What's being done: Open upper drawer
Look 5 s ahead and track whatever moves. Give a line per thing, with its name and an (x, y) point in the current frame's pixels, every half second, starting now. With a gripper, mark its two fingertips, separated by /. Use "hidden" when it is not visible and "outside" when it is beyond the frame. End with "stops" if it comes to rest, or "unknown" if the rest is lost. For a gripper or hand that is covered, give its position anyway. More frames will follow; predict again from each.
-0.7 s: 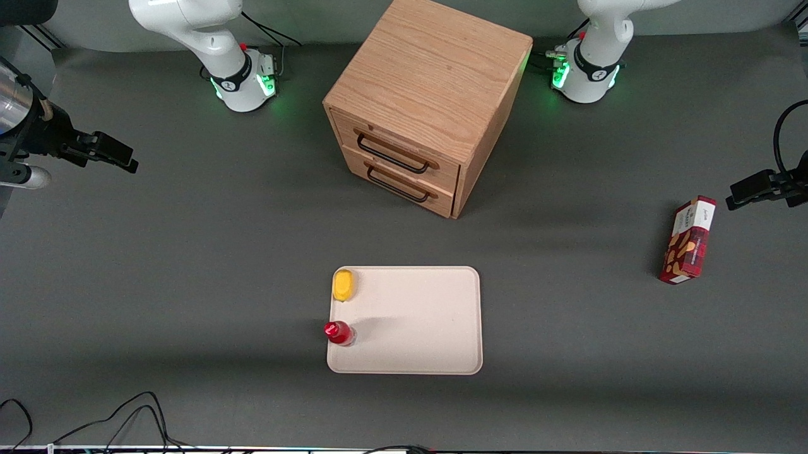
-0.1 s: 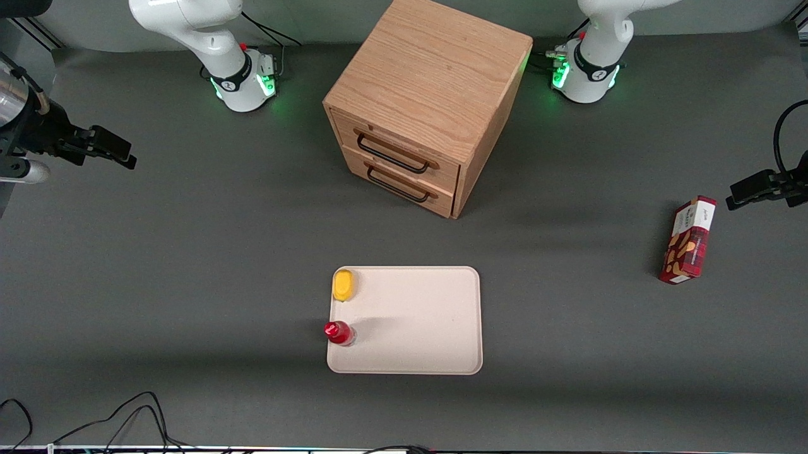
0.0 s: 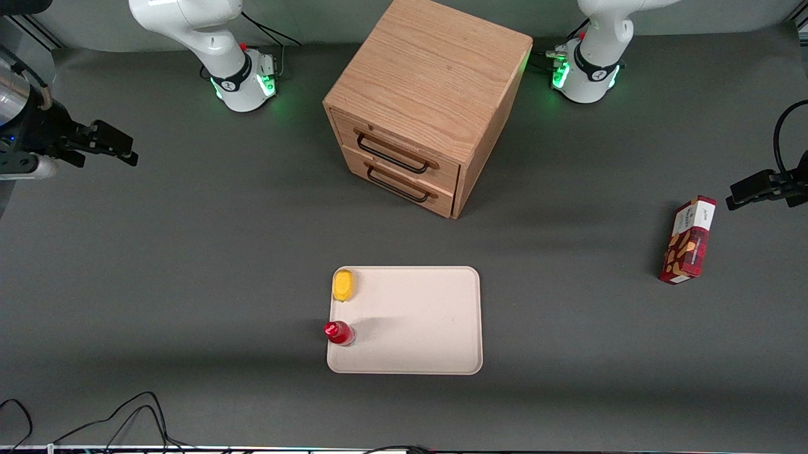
wooden upper drawer with black handle: (419, 108) (419, 108) (419, 108) (419, 108) (419, 108) (419, 108) (414, 117) (401, 139) (386, 164) (373, 186) (368, 196)
gripper: (86, 164)/(135, 161) (173, 190)/(210, 157) (305, 196)/(325, 156) (364, 193)/(379, 156) (381, 183)/(395, 147) (379, 188)/(394, 153) (382, 192)/(398, 158) (355, 223)/(373, 191) (338, 243)/(358, 212) (322, 271)/(344, 241) (304, 285)/(327, 256)

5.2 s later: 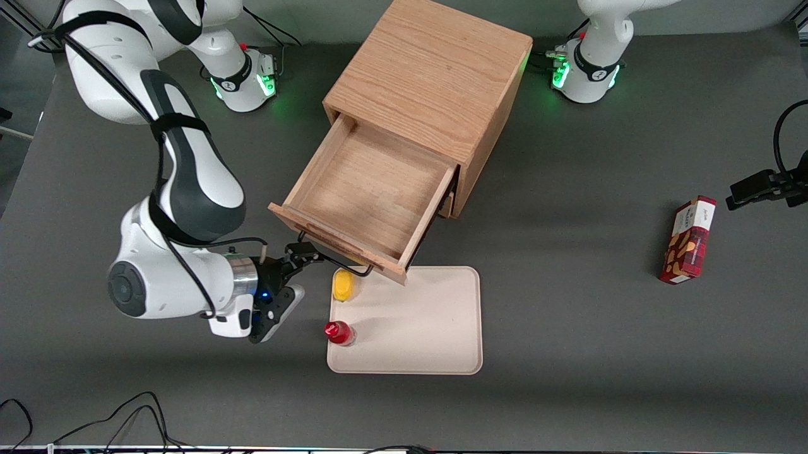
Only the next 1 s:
gripper: (297, 289)/(321, 259) (187, 264)/(225, 232) (100, 144)/(153, 127)

